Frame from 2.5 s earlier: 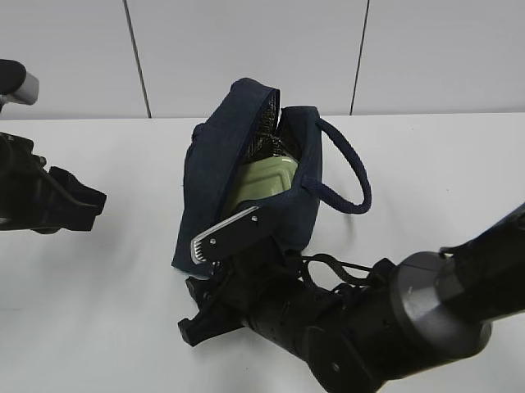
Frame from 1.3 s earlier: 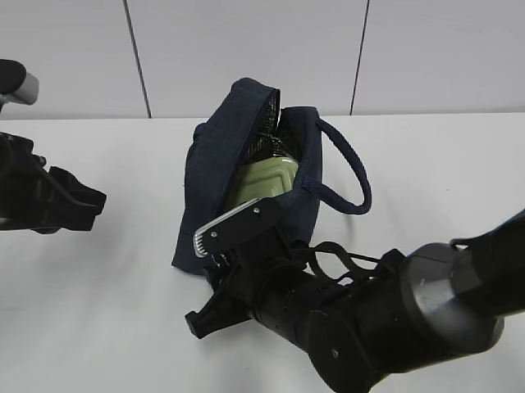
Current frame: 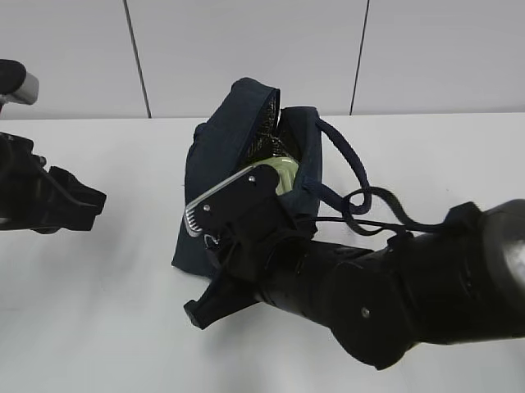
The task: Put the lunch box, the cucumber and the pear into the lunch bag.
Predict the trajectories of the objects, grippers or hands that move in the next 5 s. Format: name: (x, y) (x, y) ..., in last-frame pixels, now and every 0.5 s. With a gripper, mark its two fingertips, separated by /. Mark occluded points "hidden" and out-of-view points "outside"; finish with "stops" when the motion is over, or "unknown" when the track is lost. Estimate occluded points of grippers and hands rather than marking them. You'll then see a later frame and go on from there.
dark blue lunch bag: (250, 188) (250, 188) (250, 188) (250, 188) (250, 188) (253, 190) (252, 198) (250, 204) (249, 209) (250, 211) (246, 216)
robot's left gripper: (90, 197)/(108, 203) (92, 199)/(110, 204) (121, 201)/(138, 213) (178, 205)/(192, 220) (198, 213)/(211, 228) (213, 218)/(219, 224) (216, 232)/(216, 232) (201, 253)/(201, 254) (203, 254)/(203, 254) (205, 254)/(205, 254) (190, 233)/(190, 234)
robot's right gripper: (211, 264)/(211, 264) (215, 228)/(215, 228) (216, 219)/(216, 218) (215, 223)/(216, 222) (215, 223)/(216, 223) (215, 226)/(215, 226) (216, 197)/(216, 196) (237, 131)/(237, 131) (258, 90)/(258, 90) (282, 90)/(282, 91) (295, 121)/(296, 122)

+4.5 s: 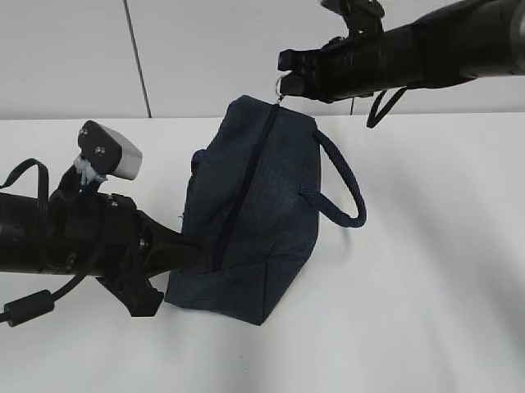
dark blue lunch bag: (250, 210) (246, 216) (240, 216) stops
robot's left gripper: (205, 254)/(205, 254) (190, 234)/(190, 234) (157, 210)/(177, 231) (97, 239)/(114, 253) outside outside stops
robot's right gripper: (281, 90)/(281, 90) (296, 122)/(296, 123) (282, 75)/(308, 83) (332, 85)/(362, 86) (420, 164)/(456, 156) outside outside stops

